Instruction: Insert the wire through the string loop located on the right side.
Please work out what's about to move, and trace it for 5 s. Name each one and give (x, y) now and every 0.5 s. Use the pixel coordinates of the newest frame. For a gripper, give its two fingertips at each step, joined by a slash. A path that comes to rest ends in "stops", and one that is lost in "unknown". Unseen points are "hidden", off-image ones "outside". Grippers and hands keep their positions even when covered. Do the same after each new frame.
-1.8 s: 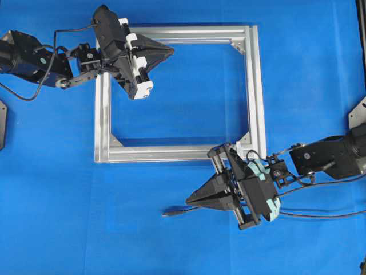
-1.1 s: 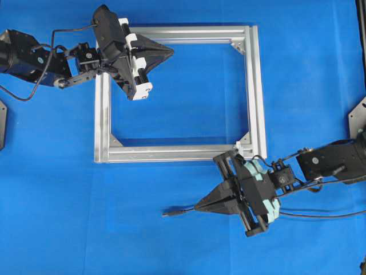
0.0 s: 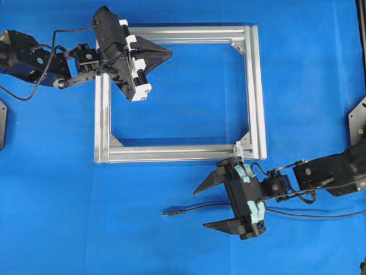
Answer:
black wire with plug: (262, 210) (262, 210) (262, 210) (262, 210) (263, 210) (263, 211) (264, 211) (273, 206) (298, 189) (304, 169) (308, 150)
robot's right gripper: (199, 229)/(191, 194) (195, 227)/(190, 196) (192, 212)/(192, 211) (192, 212)/(192, 211) (196, 215)/(195, 214) (197, 215)/(196, 214) (197, 215)/(197, 214) (211, 209)/(211, 208) (268, 192)/(267, 191) (296, 178)/(296, 177) (283, 150)/(283, 150)

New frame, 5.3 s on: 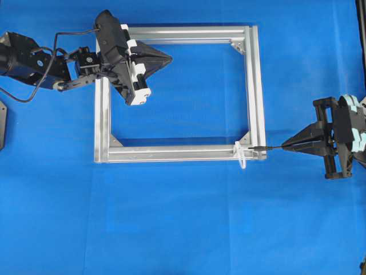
black wire with plug: (305, 149) (305, 149) (305, 149) (305, 149) (305, 149) (303, 149) (296, 152) (288, 156) stops
robot's left gripper: (168, 60)/(168, 62) (168, 60)/(168, 62) (168, 60)/(168, 62) (168, 60)/(168, 62) (168, 60)/(168, 62) (168, 60)/(168, 62) (168, 60)/(168, 62) (168, 60)/(168, 63) (168, 62)/(169, 64) (173, 107)/(173, 109) (170, 147)/(170, 150)
robot's right gripper: (282, 148)/(282, 147) (282, 148)/(282, 147) (282, 148)/(282, 147) (282, 148)/(282, 147) (282, 148)/(282, 147) (280, 148)/(280, 147) (262, 149)/(262, 148) (244, 152)/(244, 151) stops

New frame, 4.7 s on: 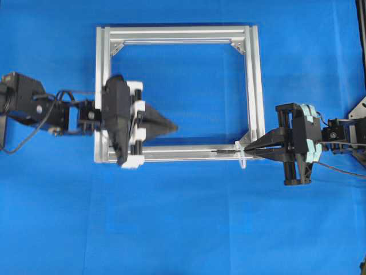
robot's left gripper: (172, 132)/(172, 134) (171, 147)/(171, 150) (206, 153)/(206, 155) (225, 153)/(225, 156) (226, 135)/(226, 175) (225, 136)/(226, 175) (224, 139)/(224, 176) (223, 140)/(224, 177) (223, 140)/(224, 177) (223, 141)/(224, 177) (225, 154)/(225, 160)

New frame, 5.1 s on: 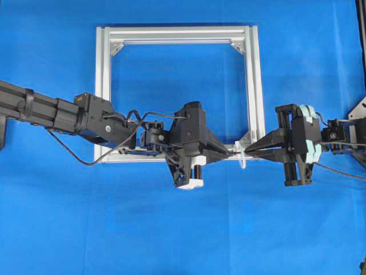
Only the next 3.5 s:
black wire with plug: (288, 158) (288, 158) (281, 157) (255, 163) (230, 162) (219, 159) (219, 158) (224, 154)
robot's left gripper: (225, 155)/(225, 160) (225, 154)/(225, 160) (209, 153)/(209, 159) (160, 153)/(159, 159) (105, 145)/(104, 151) (81, 143)/(80, 149) (78, 147)/(77, 152) (79, 135)/(74, 165)
robot's right gripper: (244, 152)/(244, 152) (245, 155)/(244, 150) (245, 171)/(243, 135) (246, 173)/(244, 137) stops

